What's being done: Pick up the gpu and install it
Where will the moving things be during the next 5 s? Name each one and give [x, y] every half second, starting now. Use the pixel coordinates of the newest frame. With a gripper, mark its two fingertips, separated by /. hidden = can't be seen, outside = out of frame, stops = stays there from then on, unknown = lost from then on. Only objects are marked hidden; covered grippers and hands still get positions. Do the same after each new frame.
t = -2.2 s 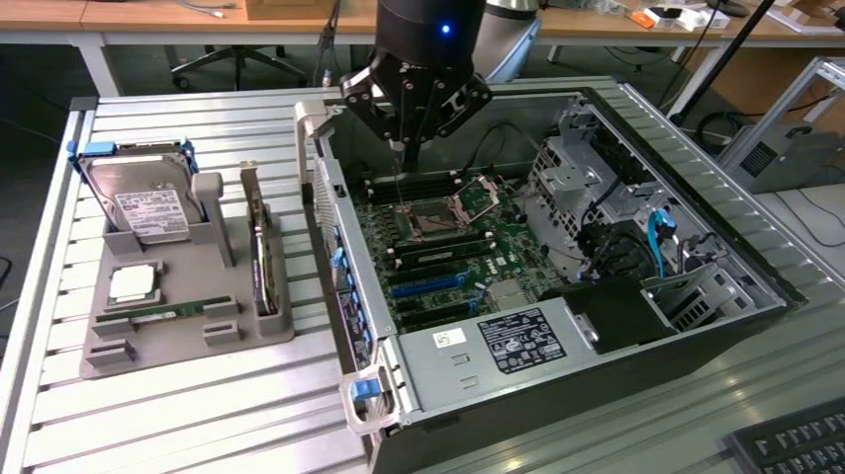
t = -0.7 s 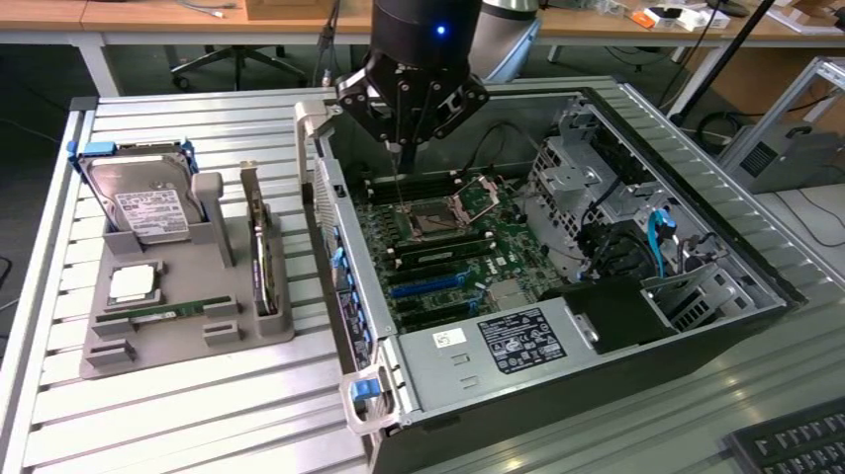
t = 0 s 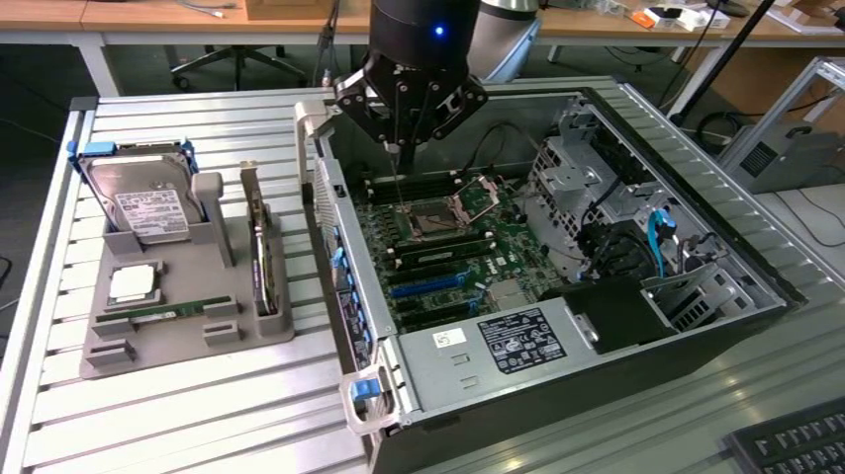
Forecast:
gripper: [402, 165]/[402, 165] [401, 165]/[401, 165] [400, 167]/[399, 167] [399, 168]/[399, 168] [399, 169]/[398, 169] [397, 170]/[396, 170] [396, 170]/[395, 170] [392, 173]/[392, 173] [389, 175]/[388, 175] stops

